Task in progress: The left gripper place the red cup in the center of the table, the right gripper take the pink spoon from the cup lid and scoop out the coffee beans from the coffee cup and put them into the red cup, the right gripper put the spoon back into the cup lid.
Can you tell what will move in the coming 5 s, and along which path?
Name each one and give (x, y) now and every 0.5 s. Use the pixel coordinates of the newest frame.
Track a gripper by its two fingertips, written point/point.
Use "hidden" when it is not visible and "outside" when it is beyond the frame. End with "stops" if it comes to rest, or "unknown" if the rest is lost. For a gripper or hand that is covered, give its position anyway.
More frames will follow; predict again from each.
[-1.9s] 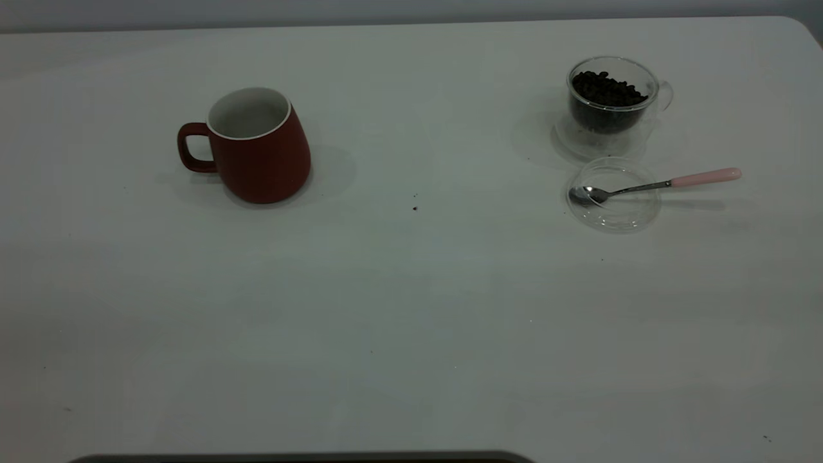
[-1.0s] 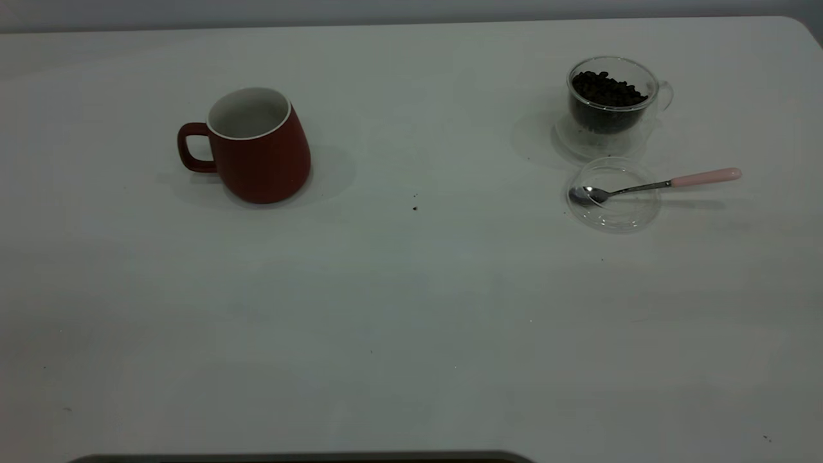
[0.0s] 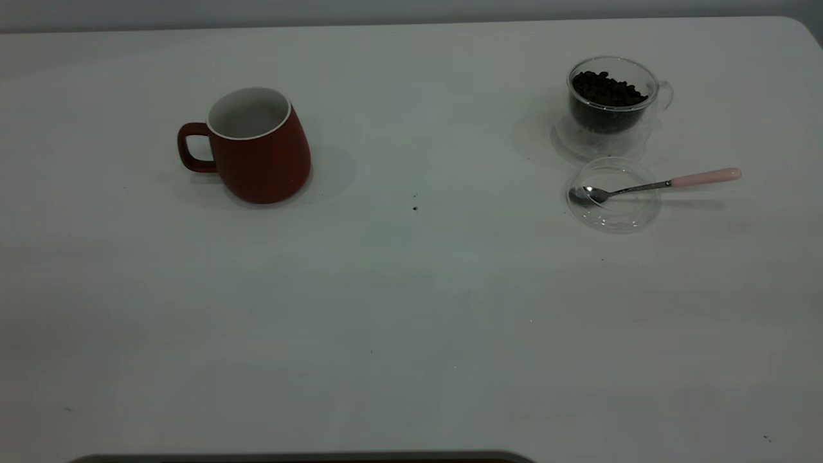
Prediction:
red cup: (252, 145) (252, 145) (252, 145) (252, 145) (252, 145) (253, 145) (271, 145) (293, 143) (347, 142) (378, 141) (378, 141)
robot's left gripper: outside outside outside (71, 46)/(106, 63) (153, 75)/(164, 101) (175, 125)/(180, 153) (215, 127)/(218, 157) (246, 120)/(253, 149) (319, 135)/(326, 167) (332, 129)/(343, 160) (331, 56)/(344, 87)

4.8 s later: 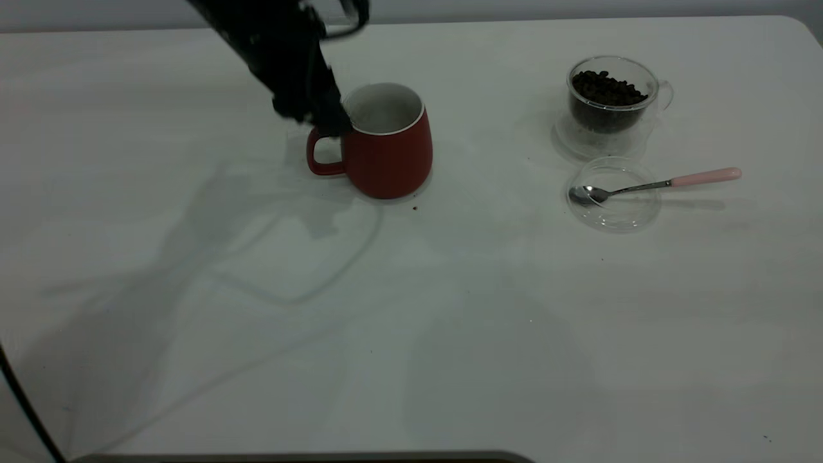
robot's left gripper: (333, 98)/(344, 130) outside outside outside outside outside outside outside stops

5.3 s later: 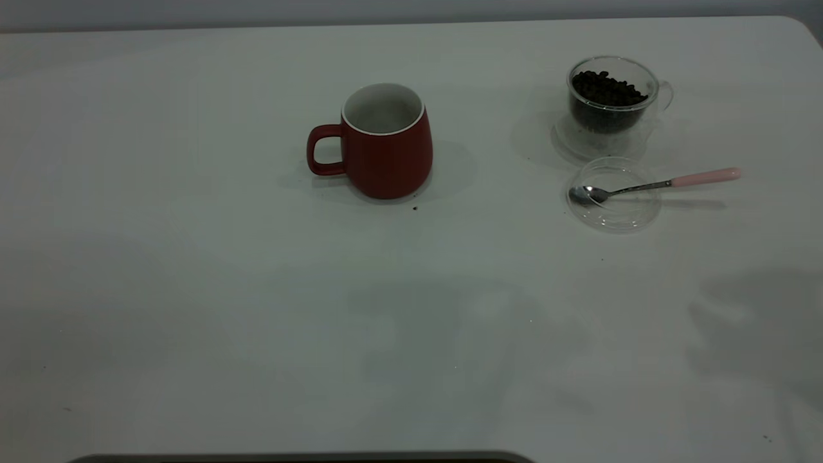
pink-handled spoon: (660, 185) (660, 185) (660, 185) (660, 185) (660, 185) (660, 185) (660, 185) (670, 165) (726, 89) (684, 23) (678, 67)
robot's right gripper: outside (776, 64)/outside (760, 116)/(790, 144) (751, 143)/(772, 177) (729, 162)/(746, 197) (688, 172)/(705, 204) (685, 173)/(698, 197) (694, 163)/(697, 168) (782, 48)/(784, 54) (718, 13)/(721, 18) (708, 56)/(712, 61)

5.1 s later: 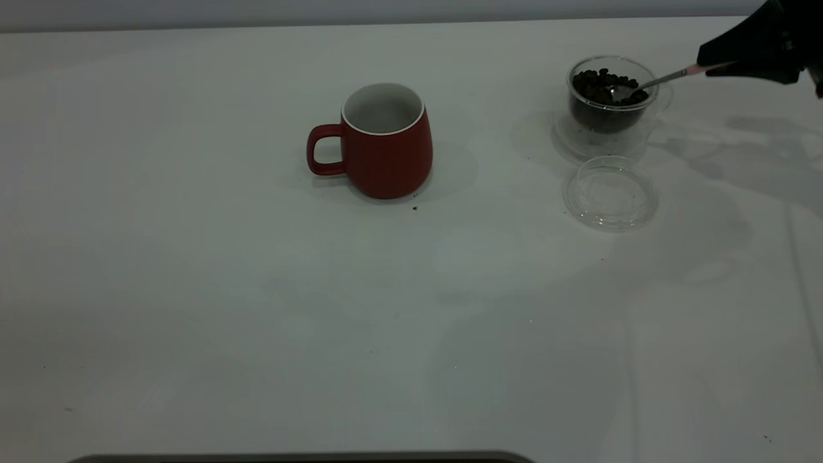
pink-handled spoon: (676, 77) (670, 83) (692, 73) (704, 66) (709, 48) (692, 34) (619, 28) (530, 36) (492, 49) (455, 62) (525, 88)
spoonful of coffee beans: (610, 94) (613, 94) (624, 89) (628, 80) (628, 57) (608, 41) (538, 37) (458, 46) hidden hidden hidden
robot's right gripper: (705, 64)/(709, 69) (697, 69)/(700, 76) (725, 60)/(727, 68) (740, 55)/(741, 63) (746, 32)/(747, 41) (743, 25)/(743, 34) (656, 16)/(657, 25) (556, 22)/(557, 31) (497, 50)/(500, 59) (477, 54)/(481, 59) (493, 20)/(498, 23)

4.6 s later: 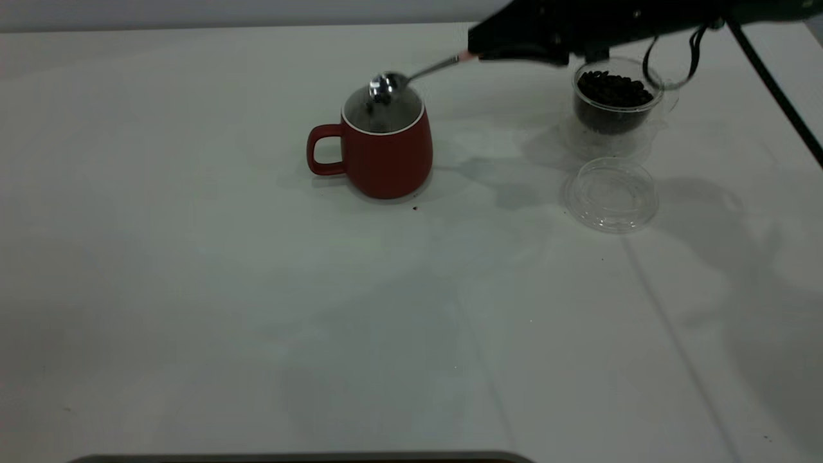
pink-handled spoon: (447, 64) (545, 94) (642, 123) (712, 161) (690, 182) (673, 186) (665, 190) (659, 190) stops
robot's right gripper: (476, 40)/(481, 44) (522, 30)/(527, 33) (688, 114)/(693, 119) (749, 144)/(754, 150) (726, 163)/(729, 170) (706, 173)/(709, 180) (699, 168)/(713, 195) (696, 158)/(717, 188) (746, 87)/(776, 112) (798, 85)/outside outside

